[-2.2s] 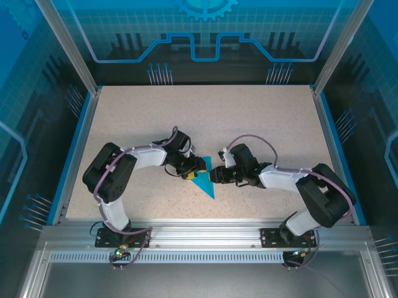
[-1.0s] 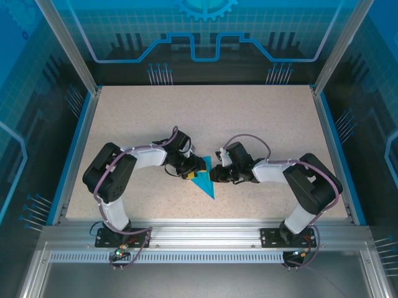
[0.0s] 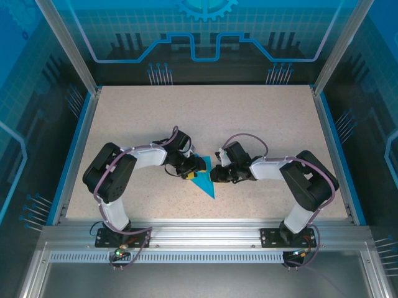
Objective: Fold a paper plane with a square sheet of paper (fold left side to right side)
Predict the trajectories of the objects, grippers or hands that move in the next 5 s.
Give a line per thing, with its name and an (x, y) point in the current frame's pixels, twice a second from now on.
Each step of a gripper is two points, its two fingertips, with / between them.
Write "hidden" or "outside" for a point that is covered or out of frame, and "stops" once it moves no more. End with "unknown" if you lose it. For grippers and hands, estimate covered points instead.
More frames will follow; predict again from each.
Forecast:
robot's left gripper: (196, 176)/(205, 172) (196, 176)/(205, 172) (196, 176)/(205, 172) (196, 176)/(205, 172) (198, 167)/(204, 165) (204, 167)/(207, 166) (202, 171)/(205, 169) stops
robot's right gripper: (211, 178)/(212, 178) (211, 177)/(212, 177) (212, 177)/(213, 177) (211, 178)/(213, 178) (211, 178)/(213, 178) (211, 178)/(213, 178) (211, 178)/(213, 178) (210, 173)/(216, 173) (206, 184)/(208, 184) (207, 187)/(209, 187) (208, 190)/(211, 190)

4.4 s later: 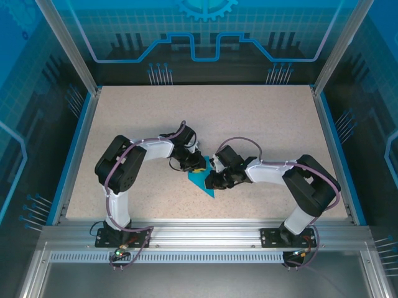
robot's left gripper: (202, 171)/(205, 170) (202, 171)/(205, 170) (202, 171)/(205, 170) (202, 171)/(205, 170) (202, 171)/(205, 170) (202, 171)/(205, 170) (202, 171)/(205, 170) (202, 171)/(205, 170) (202, 171)/(206, 170) (205, 169)/(207, 169) (208, 177)/(209, 177)
robot's right gripper: (206, 187)/(208, 187) (208, 190)/(210, 190) (209, 191)/(212, 191) (212, 195)/(215, 195) (214, 196)/(215, 196) (218, 201)/(220, 201) (209, 188)/(210, 188) (210, 191)/(211, 191) stops

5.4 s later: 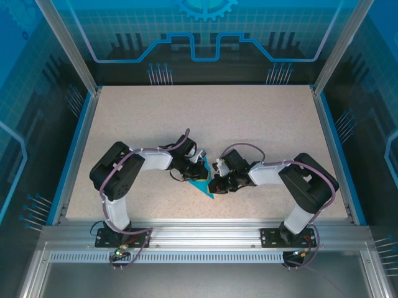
robot's left gripper: (207, 179)/(208, 179) (206, 179)/(207, 179) (204, 177)/(204, 177) (200, 168)/(200, 168) (195, 160)/(195, 160) (189, 155)/(190, 155) (179, 147)/(185, 144) (185, 168)/(192, 165) (195, 170)/(202, 166) (200, 167)/(205, 164) (206, 160)/(206, 160)
robot's right gripper: (210, 192)/(210, 192) (210, 192)/(210, 192) (210, 192)/(210, 192) (210, 192)/(210, 192) (210, 192)/(210, 192) (210, 192)/(210, 192) (209, 188)/(211, 188) (212, 163)/(221, 163) (225, 168)/(236, 167) (229, 170)/(241, 169) (233, 177)/(248, 177)

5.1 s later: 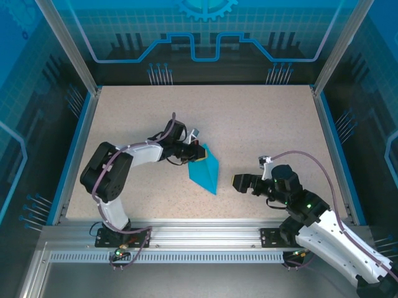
blue paper sheet: (204, 168) (204, 161) (203, 155) (204, 150) (210, 154) (216, 158) (219, 165) (222, 170) stops
robot's left gripper: (207, 157)/(207, 157) (207, 141)/(207, 141) (204, 134)/(204, 134) (200, 138)/(201, 138) (198, 139)/(201, 138) (176, 143)/(191, 143) (157, 143)/(176, 140) (154, 142)/(174, 139) (159, 145)/(179, 140) (174, 155)/(188, 147) (199, 167)/(211, 161)
robot's right gripper: (233, 177)/(249, 178) (223, 176)/(235, 178) (208, 171)/(215, 173) (205, 155)/(207, 156) (208, 158)/(208, 158) (219, 165)/(219, 165) (228, 163)/(229, 163) (224, 172)/(225, 170) (217, 187)/(225, 175) (217, 185)/(234, 173) (225, 178)/(245, 173)

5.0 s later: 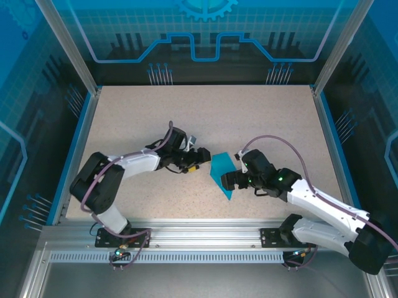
blue paper sheet: (223, 173) (224, 173) (222, 174) (214, 177) (214, 179) (213, 179) (214, 179) (213, 181) (215, 181) (213, 182) (210, 182)
robot's left gripper: (199, 167)/(211, 161) (215, 165)/(221, 162) (217, 163)/(217, 163) (209, 166)/(209, 166) (209, 167)/(209, 167) (208, 168)/(208, 168) (208, 168)/(208, 168) (206, 169)/(210, 169) (194, 159)/(204, 163) (199, 184)/(210, 193) (206, 190)/(218, 199)
robot's right gripper: (225, 178)/(245, 173) (227, 181)/(247, 176) (229, 180)/(249, 177) (230, 167)/(244, 168) (222, 167)/(231, 166) (217, 167)/(222, 165) (219, 167)/(222, 166) (224, 170)/(225, 169) (228, 167)/(230, 168) (222, 168)/(222, 168) (220, 168)/(220, 168)

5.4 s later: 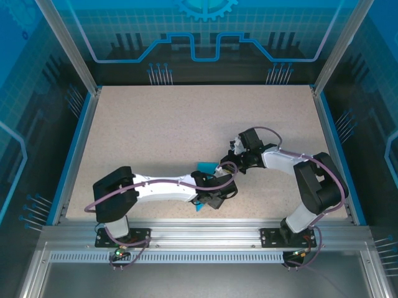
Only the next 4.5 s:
blue paper sheet: (208, 183) (207, 182) (206, 181) (207, 180) (208, 178) (209, 175) (208, 174) (206, 173) (204, 172) (203, 171)
robot's left gripper: (205, 189)/(217, 198) (203, 190)/(211, 196) (206, 193)/(207, 194) (209, 190)/(209, 191) (214, 189)/(214, 189) (213, 182)/(213, 182) (209, 182)/(210, 182) (206, 180)/(206, 180) (202, 180)/(202, 180) (202, 179)/(202, 179)
robot's right gripper: (220, 168)/(220, 168) (219, 168)/(219, 168) (220, 169)/(220, 169) (221, 159)/(230, 162) (235, 165)/(252, 169) (231, 174)/(246, 176) (223, 173)/(237, 176) (216, 172)/(226, 174) (210, 170)/(219, 173) (207, 166)/(214, 169)

